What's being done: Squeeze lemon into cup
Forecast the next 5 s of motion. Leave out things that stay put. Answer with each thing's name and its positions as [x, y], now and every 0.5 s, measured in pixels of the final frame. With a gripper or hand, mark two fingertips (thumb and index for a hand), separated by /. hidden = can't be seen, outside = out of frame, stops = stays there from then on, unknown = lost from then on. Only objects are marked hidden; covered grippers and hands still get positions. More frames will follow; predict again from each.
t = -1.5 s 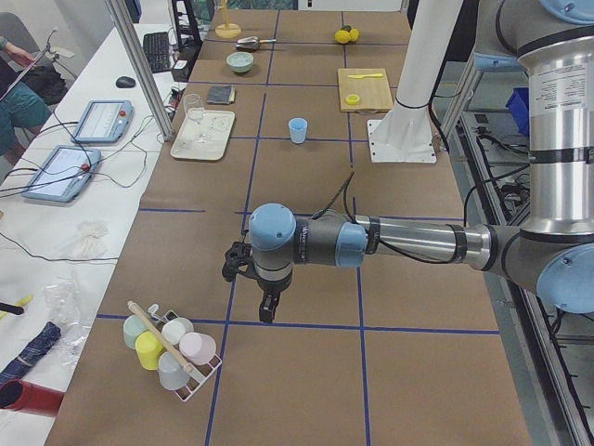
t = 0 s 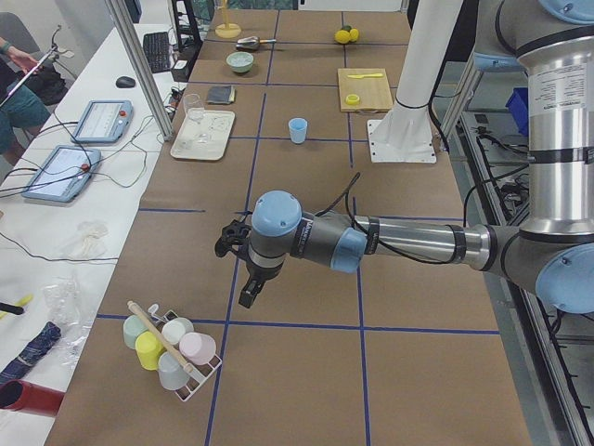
hand on the left: [35, 60]/[37, 67] [26, 41]/[29, 47] [17, 21]/[21, 27] outside outside outside outside outside outside outside outside
robot's left gripper: [249, 302]/[267, 273] [239, 299]/[258, 272] [204, 267]/[229, 244] [198, 256]/[225, 235] [207, 255]/[234, 236] [208, 261]/[234, 242] [223, 286]/[247, 265] [233, 294]/[256, 272] stops
robot's right gripper: outside [297, 1]/outside [293, 3]/outside [296, 18]/[291, 11] [309, 43]/[306, 35] [332, 68]/[330, 59] [347, 82]/[344, 72] [351, 94]/[347, 83] [350, 97]/[347, 86] stops

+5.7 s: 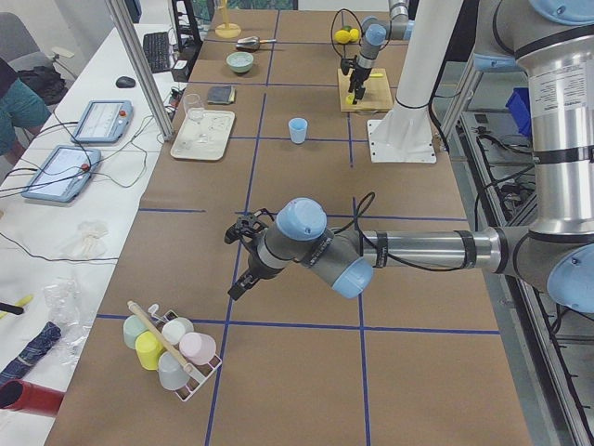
yellow lemon slice: [353, 98] [353, 98] [353, 98] [352, 96] [350, 93] [348, 90] [335, 92] [317, 102] [299, 114] [295, 120] [297, 124]
hand on the left: outside outside outside outside outside outside outside outside [19, 41]/[25, 47] [18, 56]/[24, 62] [16, 77]/[22, 84]
robot's right gripper: [349, 99]/[346, 88] [349, 101]/[346, 90] [347, 99]/[344, 91] [346, 98]/[343, 90] [345, 94]/[343, 87] [342, 89]/[341, 82] [329, 90]/[328, 82] [300, 102]/[301, 93] [283, 115]/[284, 106] [285, 115]/[286, 111] [287, 116]/[288, 111]

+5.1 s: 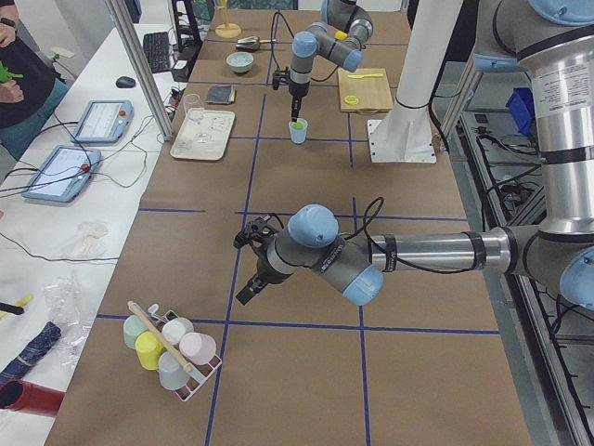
steel muddler with black tip: hidden hidden hidden hidden hidden [285, 235] [285, 235] [285, 234] [284, 232] [280, 212] [269, 167]
hand on the left: [16, 82]/[21, 88] [15, 63]/[21, 70] [14, 44]/[20, 52] outside outside outside outside outside outside [16, 121]/[20, 128] [13, 126]/[17, 133]
hand on the right: [2, 35]/[2, 45] [4, 38]/[3, 46] [6, 40]/[3, 48] [10, 36]/[6, 43] [14, 27]/[10, 33] [18, 17]/[15, 22] [15, 21]/[12, 26] [31, 29]/[28, 35] [60, 37]/[57, 43] [77, 42]/[73, 48] [78, 42]/[75, 49]
robot's left gripper: [242, 298]/[265, 276] [243, 295]/[264, 272] [243, 270]/[258, 245] [246, 255]/[258, 230] [254, 244]/[260, 221] [261, 242]/[264, 222] [265, 241]/[268, 223] [269, 242]/[271, 228] [272, 241]/[274, 231] [269, 223]/[271, 217] [247, 169]/[251, 165]
robot's right gripper: [287, 116]/[288, 110] [277, 99]/[277, 87] [269, 55]/[263, 45] [286, 23]/[279, 14] [300, 5]/outside [309, 3]/outside [313, 3]/outside stops

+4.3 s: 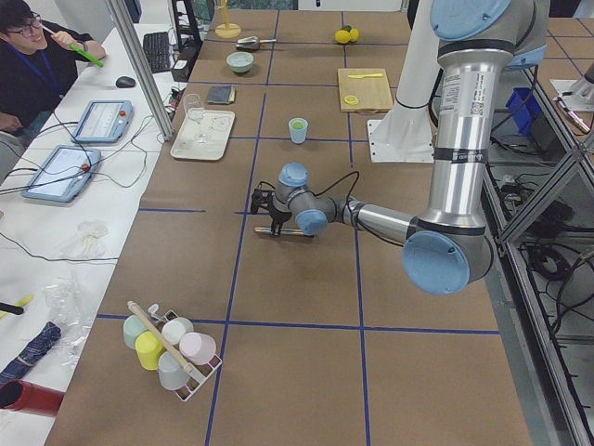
steel muddler with black tip: [284, 231] [274, 187] [264, 142] [266, 105] [280, 77] [287, 74] [289, 90] [291, 101] [293, 107] [295, 112] [297, 107]
hand on the left: [17, 119]/[21, 126] [14, 124]/[18, 131] [11, 129]/[15, 136] [18, 107]/[18, 108] [33, 59]/[25, 50] [39, 39]/[27, 26] [39, 40]/[26, 26] [40, 40]/[28, 27] [44, 40]/[35, 28] [49, 40]/[43, 29] [46, 40]/[41, 30]
hand on the right: [76, 42]/[72, 48] [78, 42]/[74, 49] [79, 43]/[75, 49] [81, 43]/[77, 50] [83, 44]/[80, 51] [84, 45]/[81, 52] [84, 45]/[81, 52] stops
robot's left gripper: [273, 237]/[274, 229] [255, 195]/[259, 190] [245, 137]/[250, 133] [261, 88]/[268, 85] [278, 57]/[285, 55] [280, 68]/[287, 65] [284, 86]/[290, 84] [284, 91]/[290, 88] [285, 93]/[291, 91] [289, 102]/[294, 99] [292, 101]/[297, 98]

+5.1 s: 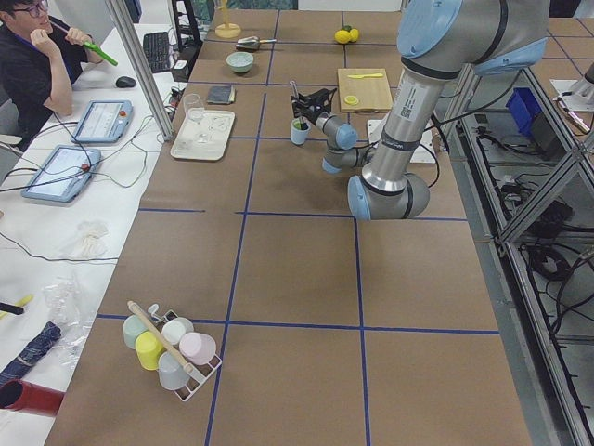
steel muddler with black tip: [298, 106] [290, 96] [282, 86] [274, 90] [269, 135] [266, 173] [271, 191] [275, 209] [278, 219] [278, 221] hidden
hand on the left: [46, 40]/[40, 30] [55, 39]/[55, 35] [65, 39]/[69, 41] [73, 38]/[81, 45] [75, 39]/[83, 45] [76, 40]/[84, 45] [76, 38]/[84, 43] stops
hand on the right: [88, 44]/[85, 50] [78, 33]/[75, 39] [69, 23]/[65, 28] [61, 14]/[56, 19] [59, 11]/[55, 15] [59, 9]/[55, 12] [62, 8]/[58, 10] [65, 7]/[61, 8] [67, 8]/[63, 9] [72, 11]/[68, 12] [97, 18]/[97, 17]
robot's left gripper: [292, 97]/[297, 95] [288, 76]/[294, 73] [280, 59]/[286, 56] [264, 86]/[270, 82] [252, 139]/[255, 133] [252, 186]/[253, 181] [257, 212]/[258, 207] [265, 221]/[266, 216] [266, 224]/[268, 218] [266, 223]/[271, 208] [262, 208]/[270, 190]

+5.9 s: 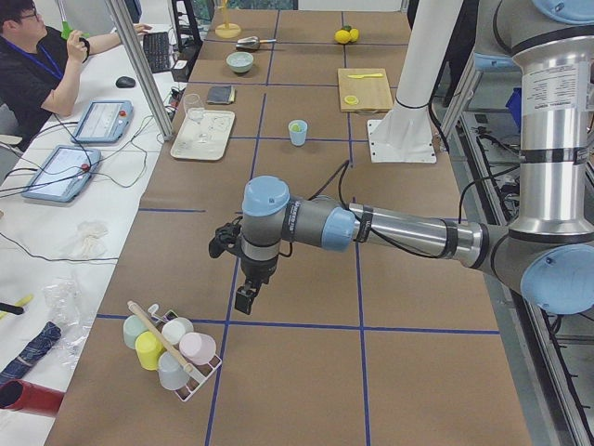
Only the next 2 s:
hand on the left: [75, 33]/[84, 35] [67, 36]/[76, 39] [59, 40]/[69, 42] stops
robot's left gripper: [247, 312]/[264, 284] [272, 330]/[284, 296] [274, 326]/[285, 293] stops

